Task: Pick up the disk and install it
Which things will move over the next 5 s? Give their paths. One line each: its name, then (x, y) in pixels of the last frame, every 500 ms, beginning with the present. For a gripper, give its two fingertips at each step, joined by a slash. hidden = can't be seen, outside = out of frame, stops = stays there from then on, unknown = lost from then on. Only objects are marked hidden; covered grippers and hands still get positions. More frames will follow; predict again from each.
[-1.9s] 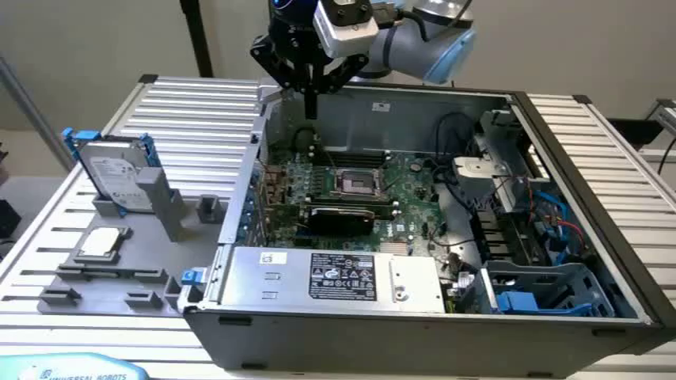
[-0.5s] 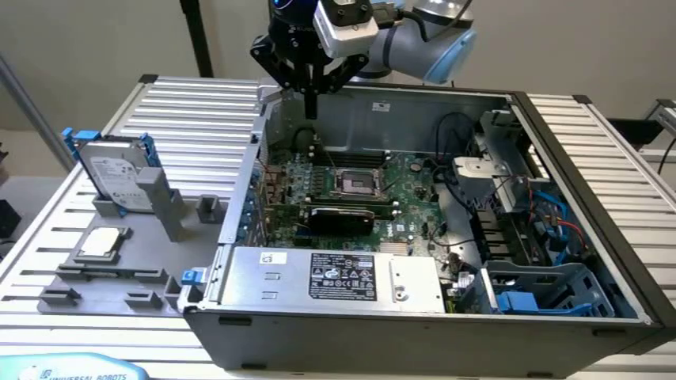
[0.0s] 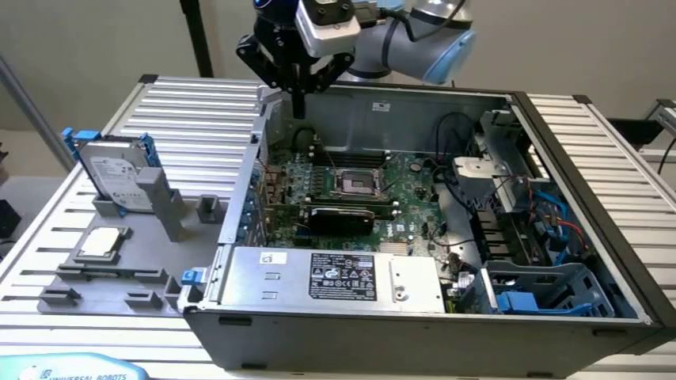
gripper: (302, 115)/(302, 115) (284, 115)/(284, 114) (266, 114)/(266, 114) (248, 114)/(248, 114) (231, 114)/(230, 114) (213, 113)/(213, 113) (195, 113)/(195, 113) (178, 114)/(177, 114) (161, 115)/(160, 115) (144, 117)/(143, 117) (126, 118)/(126, 118)

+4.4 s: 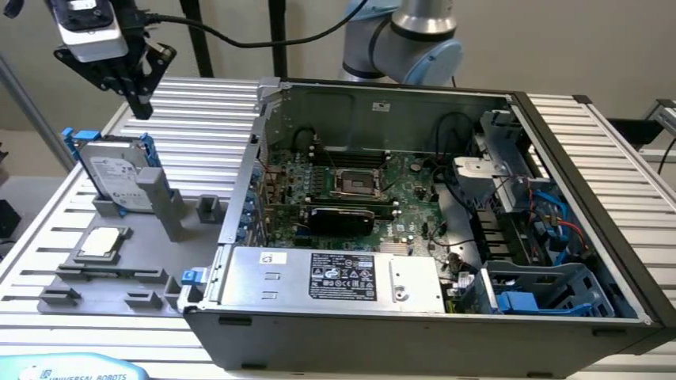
gripper: (147, 116)/(146, 116) (130, 118)/(129, 118) (112, 119)/(112, 119) (94, 119)/(94, 119) (78, 118)/(78, 118) stops

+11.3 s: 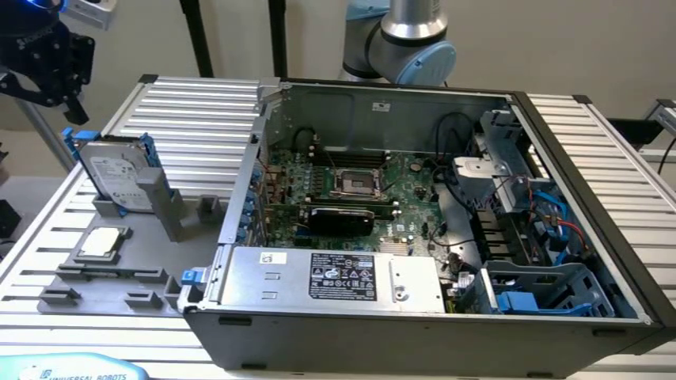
gripper: (78, 122)/(78, 122) (78, 122)/(78, 122) (78, 123)/(78, 123) (79, 123)/(78, 124) (79, 124)/(78, 124) (77, 123)/(77, 123) (80, 121)/(75, 127) (86, 121)/(74, 136) (90, 124)/(76, 142) (93, 129)/(80, 147) (96, 134)/(83, 152)

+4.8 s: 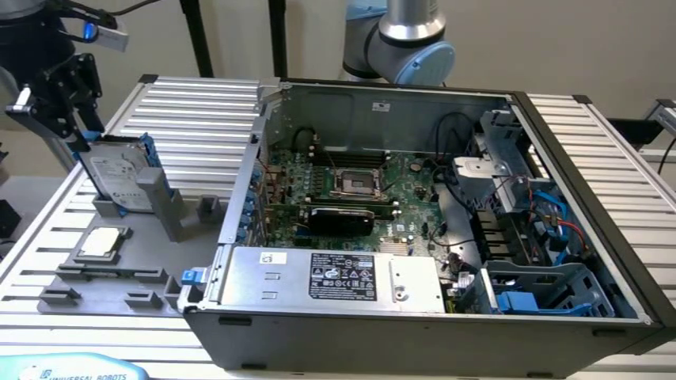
gripper: (95, 132)/(82, 150) (98, 137)/(85, 155) (100, 142)/(88, 160) (103, 146)/(90, 164) (104, 148)/(91, 166) (103, 149)/(91, 167) (103, 149)/(91, 167) (102, 151)/(92, 165) stops

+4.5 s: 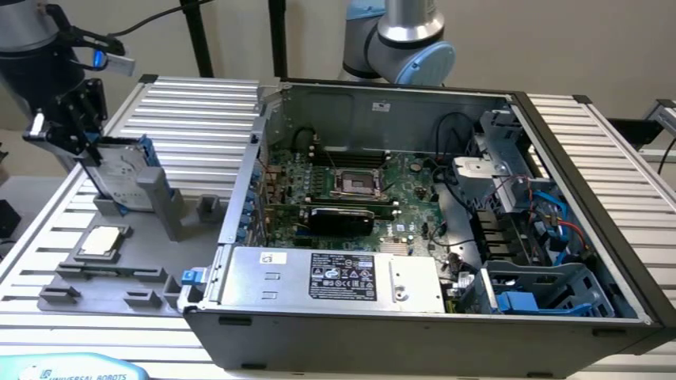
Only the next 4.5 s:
hard disk in blue caddy: (118, 172) (118, 172) (118, 172) (118, 172) (117, 169) (114, 164) (110, 154) (107, 142) (108, 129) (110, 118)
gripper: (100, 154)/(93, 165) (100, 155)/(92, 166) (100, 155)/(92, 166) (100, 155)/(92, 166) (98, 153)/(91, 163) (94, 146)/(87, 156) (88, 134)/(80, 144) (81, 120)/(72, 131) (76, 106)/(67, 117) (82, 91)/(73, 102)

